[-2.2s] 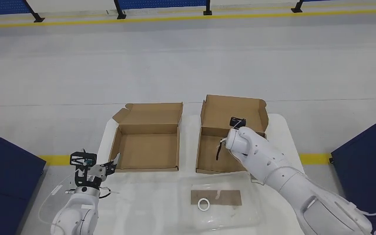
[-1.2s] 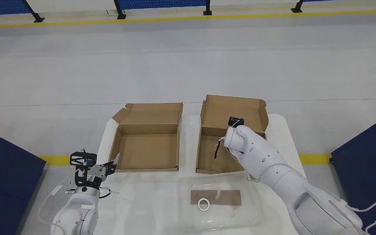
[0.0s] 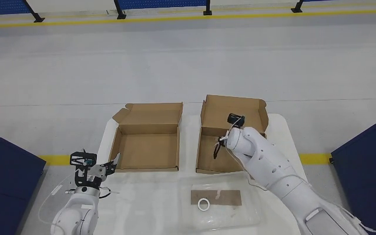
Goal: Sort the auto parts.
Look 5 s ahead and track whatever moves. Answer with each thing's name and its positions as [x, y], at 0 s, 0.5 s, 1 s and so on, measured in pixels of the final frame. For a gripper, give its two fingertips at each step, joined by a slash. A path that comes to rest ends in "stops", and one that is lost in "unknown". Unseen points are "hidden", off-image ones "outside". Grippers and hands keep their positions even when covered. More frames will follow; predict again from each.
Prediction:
robot's left gripper: [85, 149]/[123, 153] [85, 149]/[123, 153] [85, 149]/[123, 153] [85, 149]/[123, 153] [85, 149]/[123, 153] [85, 149]/[123, 153] [98, 148]/[134, 162] [106, 147]/[140, 167] [131, 154]/[156, 185] [164, 165]/[176, 205] [171, 163]/[183, 203]
robot's right gripper: [214, 139]/[242, 148] [222, 140]/[248, 151] [228, 141]/[252, 152] [247, 157]/[258, 170] [261, 178]/[264, 187] stops

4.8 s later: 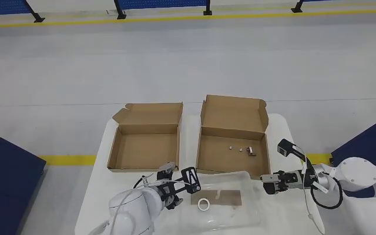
robot's left gripper: [171, 163]/[183, 203] [180, 171]/[189, 211] [191, 174]/[195, 216] [203, 179]/[201, 222] [207, 182]/[206, 225] [209, 186]/[207, 226] [208, 186]/[207, 224] [206, 194]/[205, 213] [204, 196]/[205, 208] [205, 199]/[205, 206] [205, 196]/[205, 206]

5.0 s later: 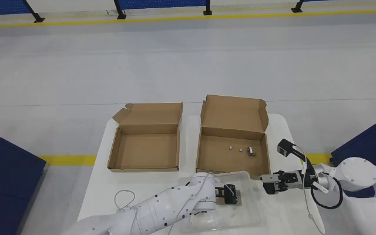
white metal ring: hidden hidden hidden hidden hidden hidden [213, 207] [214, 208] [217, 210] [225, 216] [214, 219]
robot's left gripper: [205, 196]/[205, 206] [204, 194]/[205, 208] [205, 194]/[205, 207] [204, 195]/[205, 206] [205, 198]/[205, 199] [210, 198]/[210, 199] [214, 200]/[215, 201] [221, 197]/[221, 199] [221, 204]/[221, 206] [231, 208]/[230, 209] [220, 211]/[219, 213]

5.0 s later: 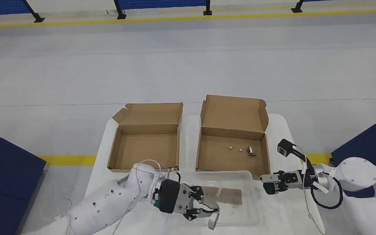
white metal ring: [214, 219] [204, 206] [197, 211] [195, 213] [188, 212] [172, 215] [157, 206] [141, 180] [133, 173] [150, 180] [134, 183]
robot's left gripper: [220, 211]/[219, 213] [209, 196]/[209, 197] [195, 204]/[195, 206] [195, 204]/[195, 206] [196, 193]/[196, 196] [172, 202]/[173, 205] [167, 199]/[167, 202] [140, 161]/[140, 163] [127, 158]/[127, 160] [156, 164]/[157, 167] [121, 164]/[122, 167]

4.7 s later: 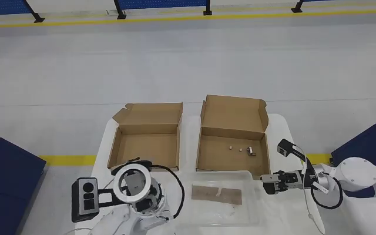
white metal ring: [132, 183] [135, 182] [138, 181] [142, 180] [148, 179] [152, 162] [159, 149] [167, 141] [168, 132] [165, 130] [160, 133]
robot's left gripper: [132, 167]/[132, 169] [134, 163]/[134, 166] [138, 164]/[139, 166] [146, 163]/[146, 165] [145, 163]/[146, 166] [151, 148]/[152, 150] [152, 140]/[152, 141] [166, 131]/[167, 132] [165, 126]/[166, 127] [159, 125]/[160, 125] [157, 129]/[158, 129]

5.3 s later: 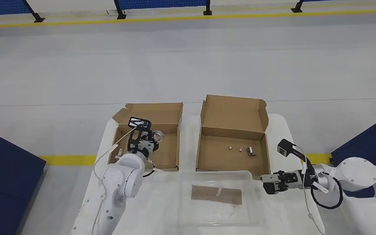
robot's left gripper: [154, 133]/[155, 134] [152, 136]/[153, 137] [152, 140]/[153, 141] [150, 147]/[151, 147] [153, 149]/[154, 149] [153, 149]/[153, 149] [150, 147]/[151, 147] [152, 150]/[152, 150] [153, 152]/[154, 152] [154, 154]/[154, 153] [150, 155]/[158, 153]

